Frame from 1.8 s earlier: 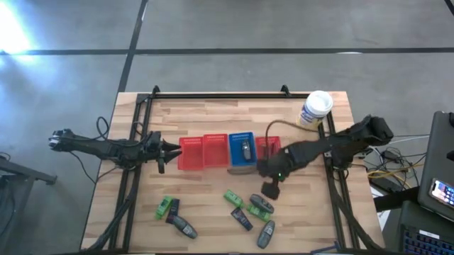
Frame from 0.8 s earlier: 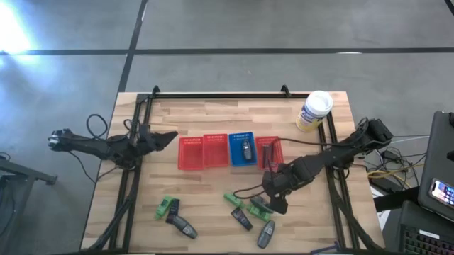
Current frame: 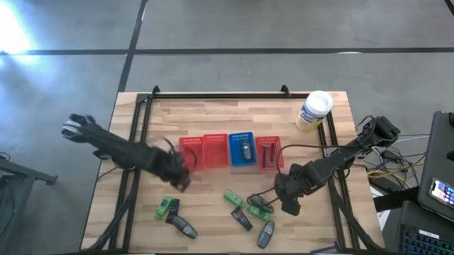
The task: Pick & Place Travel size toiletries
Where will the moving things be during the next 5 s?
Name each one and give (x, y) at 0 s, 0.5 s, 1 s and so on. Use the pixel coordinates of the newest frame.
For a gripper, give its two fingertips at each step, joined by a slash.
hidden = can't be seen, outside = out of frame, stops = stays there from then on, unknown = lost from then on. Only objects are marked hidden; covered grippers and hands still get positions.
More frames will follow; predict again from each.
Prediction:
green bottle: (163, 207) hidden hidden (164, 203) (177, 176) (187, 152) (191, 155) hidden (195, 155) stops
robot's left gripper: (175, 177)/(181, 182) (159, 202)/(168, 208) (158, 205)/(167, 211) (162, 208)/(169, 213) (180, 186)/(185, 186) (188, 146)/(193, 147) (192, 151)/(198, 152) (192, 150)/(201, 151) (215, 177)/(216, 188) (238, 189)/(234, 201) (240, 196)/(235, 206)
robot's right gripper: (285, 202)/(288, 186) (286, 202)/(290, 185) (286, 201)/(290, 186) (286, 201)/(290, 186) (283, 196)/(288, 181) (282, 193)/(288, 179) (280, 193)/(288, 179) (280, 193)/(288, 179) (281, 193)/(288, 179) (286, 191)/(294, 177) (291, 185)/(300, 172)

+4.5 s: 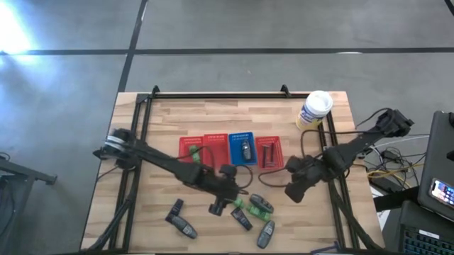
green bottle: (234, 199) hidden (236, 200) hidden (189, 148) (187, 148) (188, 150) (188, 153) stops
robot's left gripper: (238, 189)/(234, 201) (240, 196)/(235, 206) (237, 195)/(232, 203) (229, 182)/(229, 190) (190, 152)/(196, 153) (186, 151)/(192, 151) (187, 151)/(196, 151) (215, 167)/(218, 178) (190, 224)/(186, 237) (186, 226)/(180, 239) (188, 224)/(182, 236)
robot's right gripper: (286, 191)/(294, 177) (291, 185)/(300, 172) stops

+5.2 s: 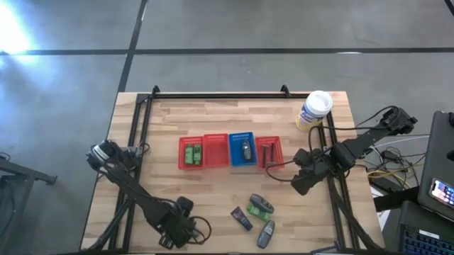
grey bottle: (187, 227) (192, 226) (205, 170) (213, 149) (217, 151) stops
robot's left gripper: (187, 223)/(182, 235) (190, 222)/(187, 233) (200, 162)/(208, 163) (213, 148)/(221, 148) (214, 153)/(226, 153) (177, 177)/(189, 186) (175, 199)/(186, 207) (174, 202)/(184, 211) (176, 203)/(184, 210) (179, 201)/(187, 208) (210, 155)/(219, 157)

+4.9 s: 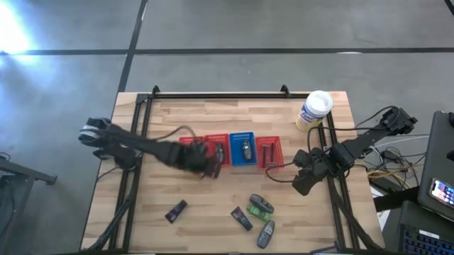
robot's left gripper: (204, 166)/(214, 169) (216, 148)/(226, 151) (217, 152)/(226, 155) (217, 152)/(225, 156) (217, 151)/(225, 155) (219, 146)/(226, 149) (224, 141)/(228, 144) (220, 144)/(226, 147) (218, 152)/(228, 157) (217, 153)/(226, 157) (220, 144)/(228, 148)

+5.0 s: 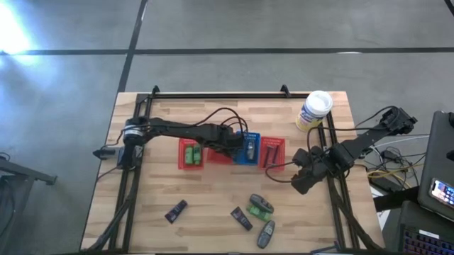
dark navy tube: (176, 211) (176, 211) (176, 211) (176, 211) (176, 211) (176, 211) (192, 188) (211, 158) (220, 149) stops
robot's left gripper: (220, 144)/(228, 148) (239, 149)/(247, 150) (238, 148)/(250, 151) (204, 169)/(212, 180) (181, 195)/(189, 206) (181, 203)/(189, 214) (184, 205)/(187, 210) (217, 158)/(222, 160) (221, 139)/(227, 140) (229, 143)/(235, 151) (243, 199)/(235, 211)

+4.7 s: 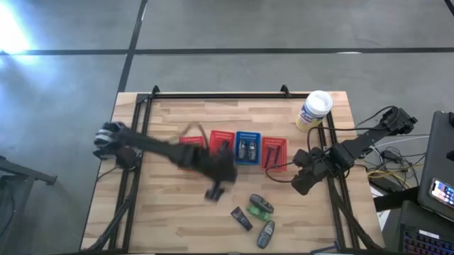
dark navy tube: (242, 219) hidden hidden hidden hidden (228, 145) (227, 147) (226, 150) hidden (226, 152) (226, 152)
robot's left gripper: (235, 173)/(231, 186) (250, 210)/(242, 221) (253, 224)/(245, 234) (252, 222)/(244, 232) (243, 211)/(241, 217) (230, 137)/(236, 140) (224, 138)/(229, 139) (224, 136)/(233, 139) (240, 160)/(243, 172) (257, 189)/(255, 202) (233, 187)/(232, 200)
robot's right gripper: (292, 181)/(301, 167) (295, 184)/(302, 170) (295, 184)/(303, 170) (295, 185)/(303, 170) (295, 185)/(303, 170) (294, 183)/(302, 169) (294, 183)/(302, 169) (294, 183)/(302, 169) (295, 184)/(302, 170) (303, 190)/(311, 176) (291, 208)/(299, 195)

